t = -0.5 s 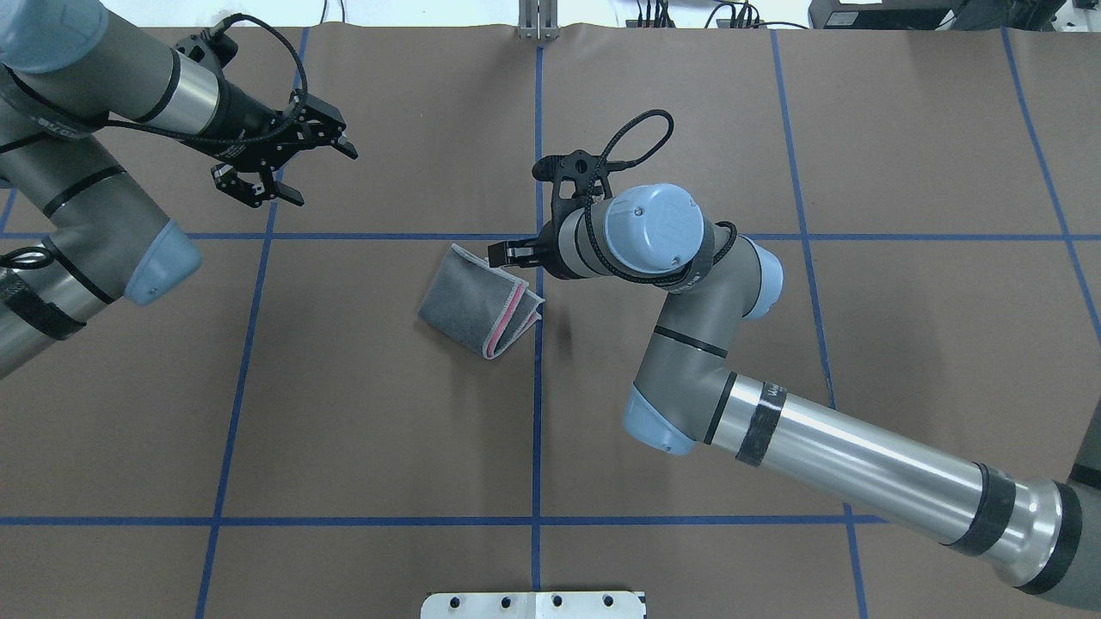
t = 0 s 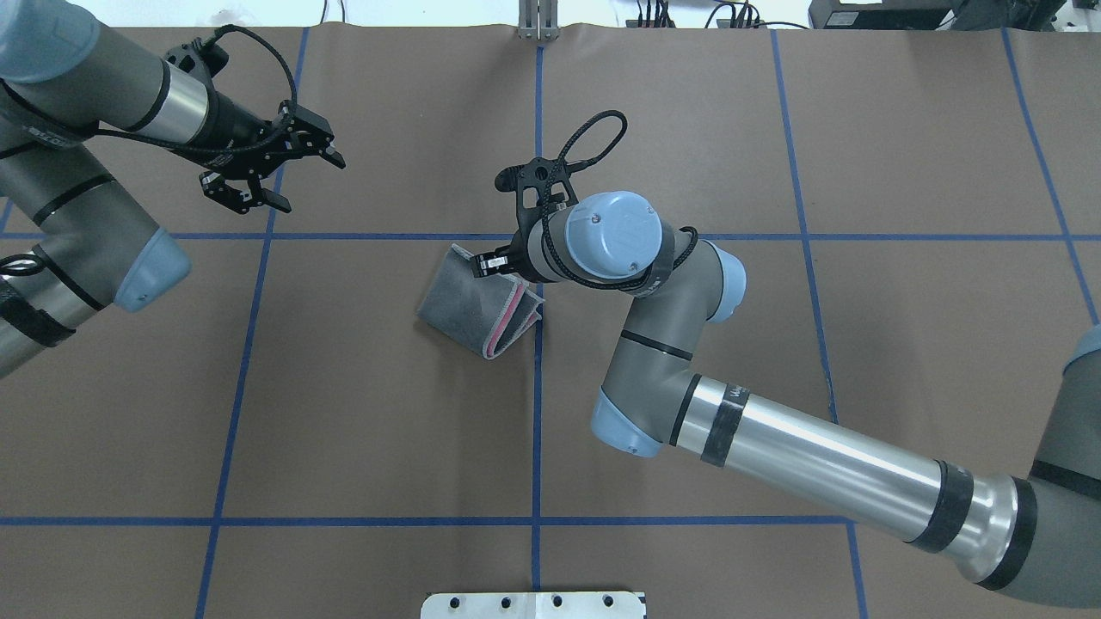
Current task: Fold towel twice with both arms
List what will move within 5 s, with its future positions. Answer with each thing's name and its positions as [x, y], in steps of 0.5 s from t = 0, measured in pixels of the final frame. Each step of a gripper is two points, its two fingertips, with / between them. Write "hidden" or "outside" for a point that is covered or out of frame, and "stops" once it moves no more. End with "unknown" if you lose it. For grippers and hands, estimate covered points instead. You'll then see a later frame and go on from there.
robot's left gripper: [292, 207]/[341, 166] [289, 207]/[338, 167] [289, 208]/[338, 168] [288, 208]/[338, 169] [290, 208]/[339, 169] [292, 209]/[341, 169] [294, 208]/[344, 169] [295, 208]/[345, 169] [291, 197]/[340, 157] [207, 138]/[262, 108] [7, 140]/[70, 140]
robot's right gripper: [486, 265]/[527, 256] [487, 273]/[524, 262] [493, 279]/[522, 270] [506, 276]/[513, 273] [508, 265]/[508, 265] [516, 263]/[516, 263] [529, 275]/[530, 275] [516, 283]/[533, 279] [526, 236]/[584, 230] [698, 160]/[759, 151] [930, 147]/[993, 126]

